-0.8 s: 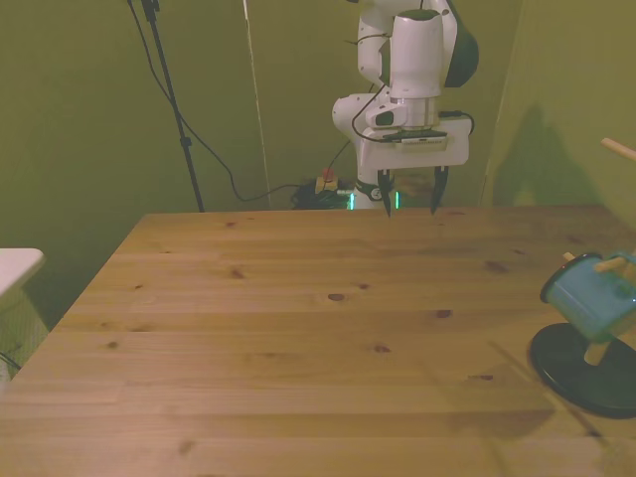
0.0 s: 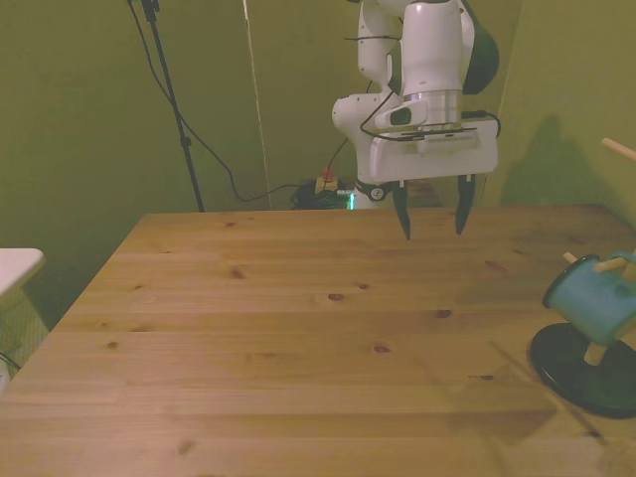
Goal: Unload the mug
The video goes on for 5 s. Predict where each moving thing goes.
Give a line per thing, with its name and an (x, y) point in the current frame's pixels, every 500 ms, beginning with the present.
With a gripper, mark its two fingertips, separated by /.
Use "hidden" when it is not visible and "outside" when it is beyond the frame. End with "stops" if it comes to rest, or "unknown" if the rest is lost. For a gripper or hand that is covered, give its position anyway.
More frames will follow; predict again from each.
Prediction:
teal enamel mug: (594, 298) (594, 297) (593, 296) (594, 297) (593, 296) (592, 296) (598, 297) (599, 289) (599, 275) (602, 263) (582, 265)
gripper: (409, 234)/(456, 229) (452, 257)/(503, 249) (487, 276)/(539, 262) (516, 309)/(570, 291) (537, 335)/(589, 313) (546, 333)/(588, 313) (559, 322)/(581, 311) (565, 308)/(566, 307) (570, 290)/(570, 290) (575, 276)/(575, 276) (567, 276)/(567, 276)

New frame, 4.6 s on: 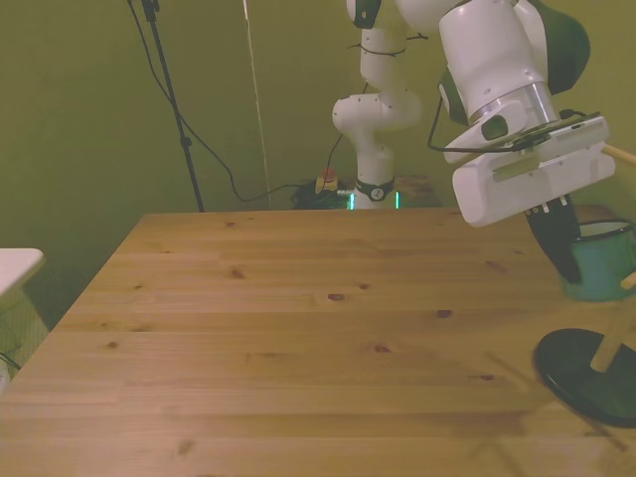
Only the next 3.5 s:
teal enamel mug: (602, 260) (577, 267) (552, 273) (504, 280) (440, 289) (389, 299) stops
gripper: (576, 275)/(576, 275) (563, 276)/(563, 276) (526, 285)/(526, 285) (426, 279)/(426, 279) (378, 274)/(378, 274) (365, 303)/(365, 303) (365, 309)/(365, 309) (356, 293)/(371, 292)

